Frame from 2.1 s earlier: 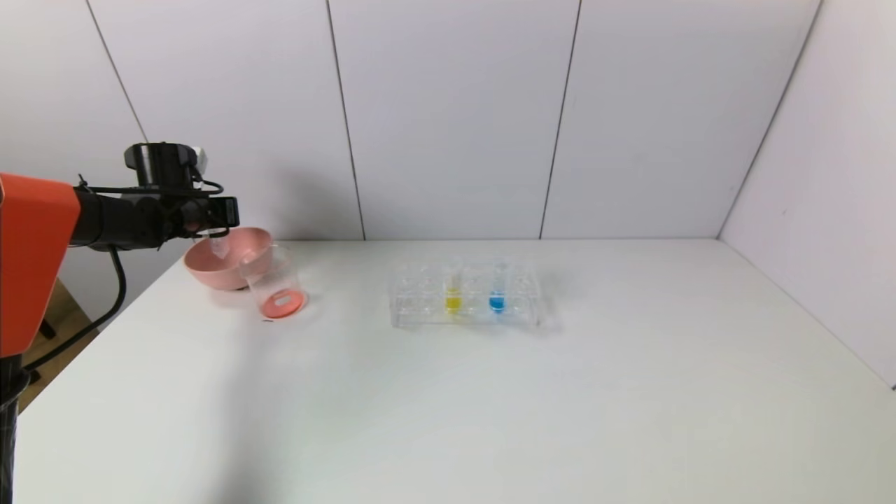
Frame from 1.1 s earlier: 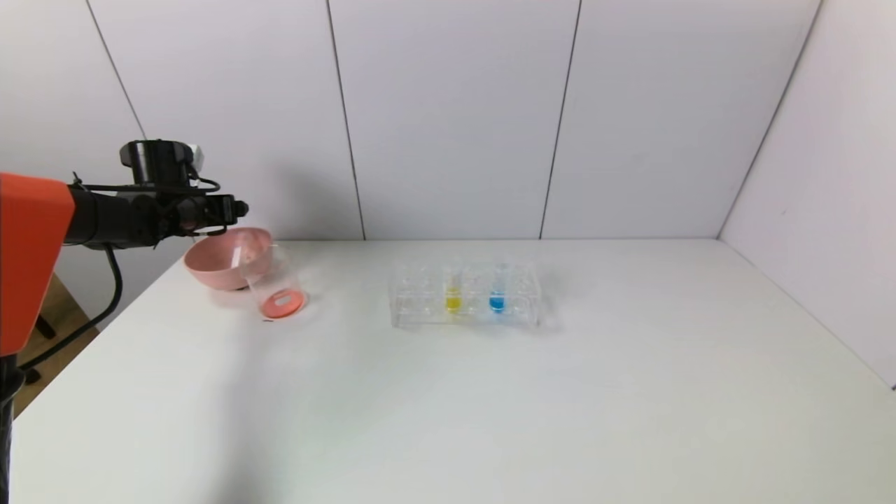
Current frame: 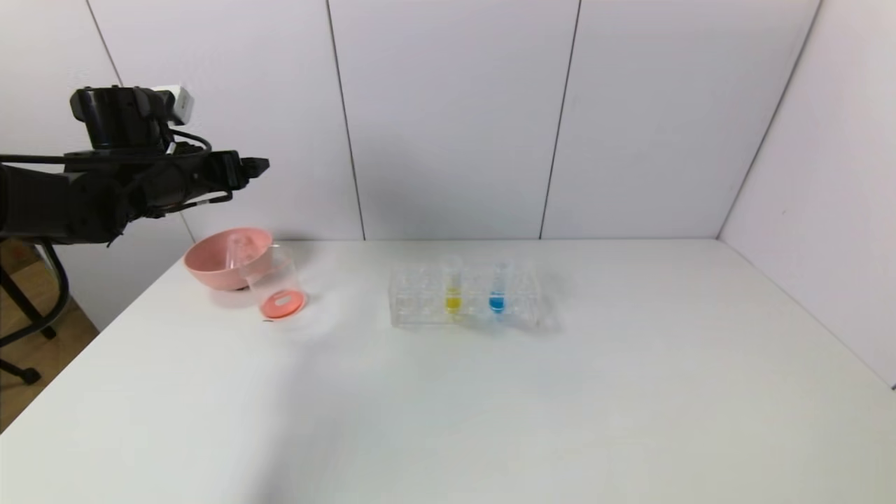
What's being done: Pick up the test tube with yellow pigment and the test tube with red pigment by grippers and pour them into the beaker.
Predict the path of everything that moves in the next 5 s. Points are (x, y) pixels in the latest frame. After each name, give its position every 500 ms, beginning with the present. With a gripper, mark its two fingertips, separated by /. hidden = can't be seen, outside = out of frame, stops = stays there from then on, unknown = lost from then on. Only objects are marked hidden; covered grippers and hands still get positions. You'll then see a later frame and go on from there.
robot's left gripper: (201, 166)/(261, 161) (222, 167)/(286, 165) (265, 178)/(334, 182) (332, 204)/(406, 215) (388, 229)/(460, 242) (408, 249)/(475, 259) (414, 252)/(476, 260) (415, 256)/(474, 264) (416, 257)/(473, 264) (428, 260)/(461, 265) (437, 262)/(451, 264)

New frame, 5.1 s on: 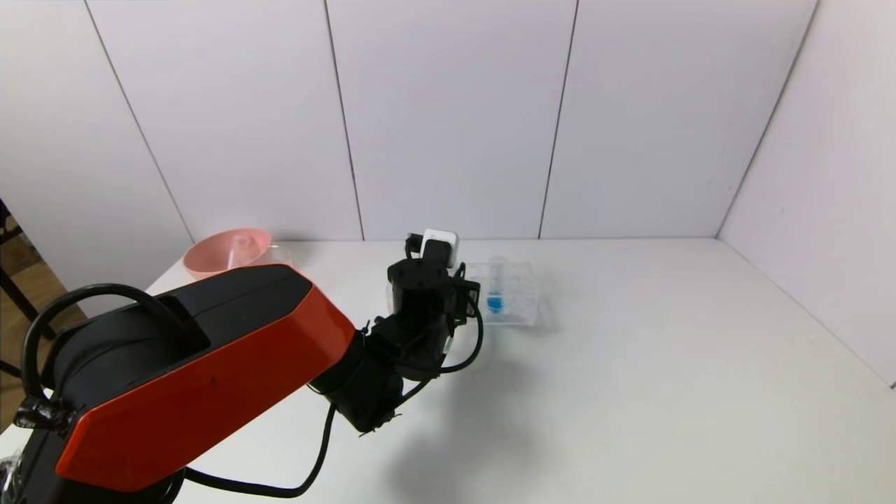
test tube with yellow pigment: hidden hidden hidden hidden hidden hidden (356, 179) (292, 158) (221, 160) (183, 177) (177, 188)
robot's left gripper: (437, 262)/(451, 264) (437, 260)/(451, 262) (438, 256)/(452, 258) (440, 239)/(455, 242) (441, 222)/(456, 225) (428, 197)/(445, 200) (362, 158)/(381, 161) (283, 130)/(303, 133) (210, 133)/(229, 135) (167, 159)/(185, 160) (164, 164)/(180, 164)

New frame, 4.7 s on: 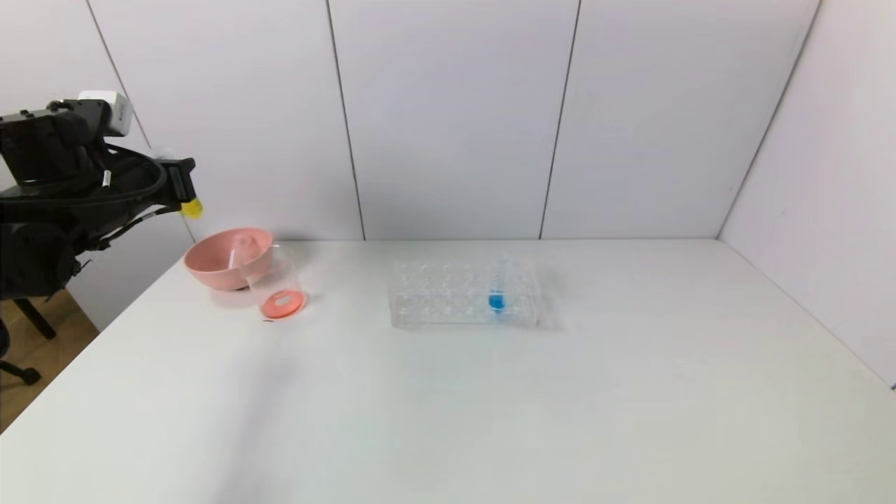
test tube with yellow pigment: (178, 183) (177, 191) (186, 203) (195, 203) (192, 196) (202, 189) (192, 196) (180, 195) (189, 208) (185, 215) (182, 225)
robot's left gripper: (168, 162)/(185, 162) (168, 173)/(185, 173) (180, 185)/(196, 186) (193, 185)/(208, 186) (191, 173)/(206, 175) (204, 168)/(219, 171) (199, 175)/(214, 181) (190, 174)/(201, 183) (204, 187)/(212, 197) (204, 200)/(209, 212) (203, 211)/(206, 224)

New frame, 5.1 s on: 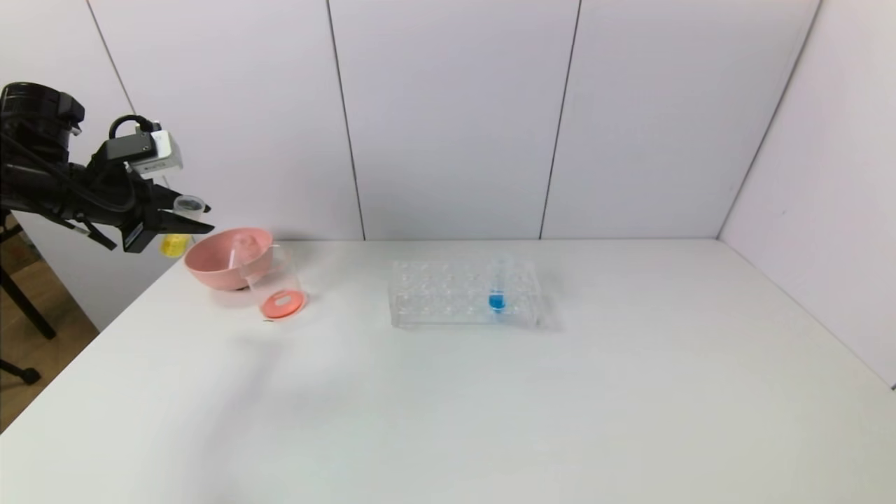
test tube with yellow pigment: (182, 227) (178, 225) (175, 225) (173, 230) (180, 232) (186, 235) (187, 238) (189, 240) (193, 242) stops
robot's left gripper: (202, 212)/(206, 225) (202, 212)/(203, 226) (199, 213)/(200, 227) (197, 220)/(198, 234) (202, 222)/(202, 236) (212, 226)/(213, 239) (220, 229)/(220, 243) (213, 233)/(213, 247) (218, 235)/(218, 248) stops

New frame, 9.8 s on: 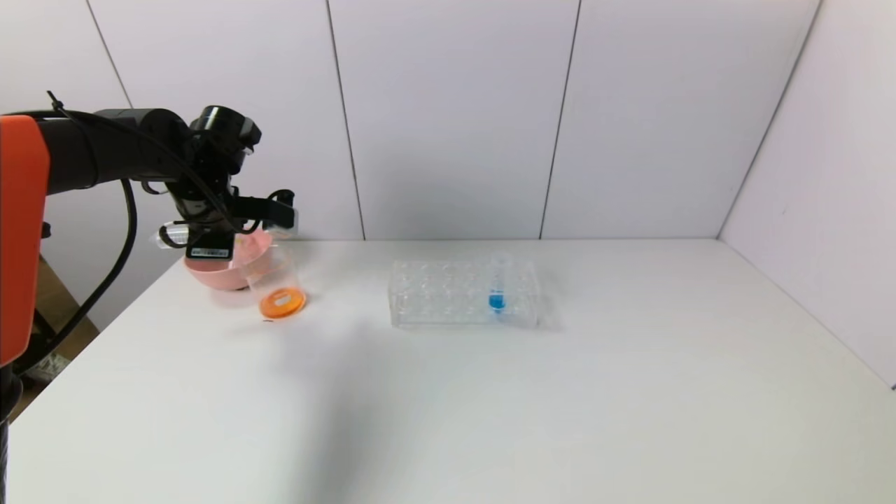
test tube with yellow pigment: (203, 237) (204, 235) (206, 234) (203, 203) (199, 167) (197, 136) (206, 159) (215, 183) (220, 199) (233, 228) (241, 242)
robot's left gripper: (221, 233)/(220, 247) (224, 232)/(222, 247) (223, 230)/(222, 244) (239, 219)/(246, 231) (217, 170)/(232, 177) (191, 107)/(209, 109) (190, 133)/(208, 134) (207, 163)/(222, 163) (215, 182)/(230, 182) (220, 192)/(240, 191) (205, 191)/(259, 190)

